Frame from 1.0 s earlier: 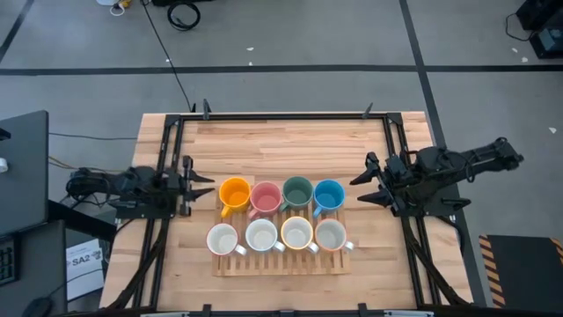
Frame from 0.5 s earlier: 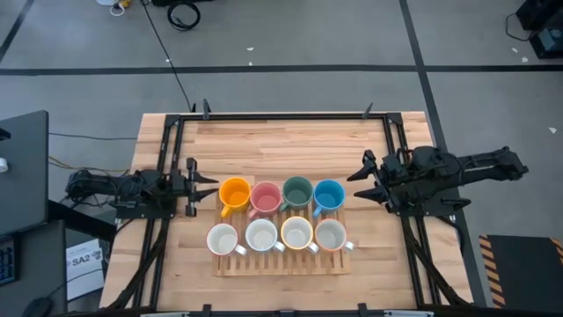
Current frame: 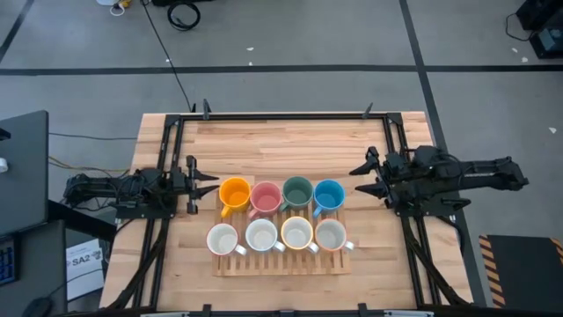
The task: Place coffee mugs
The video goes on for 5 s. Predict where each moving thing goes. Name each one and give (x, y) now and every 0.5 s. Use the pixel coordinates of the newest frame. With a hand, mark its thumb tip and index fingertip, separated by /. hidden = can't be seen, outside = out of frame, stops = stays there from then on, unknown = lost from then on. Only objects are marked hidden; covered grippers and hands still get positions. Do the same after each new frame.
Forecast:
human hand: outside outside outside outside outside outside outside (39, 312)/(17, 299) (47, 306)/(27, 291) (49, 313)/(38, 297) (49, 313)/(36, 298)

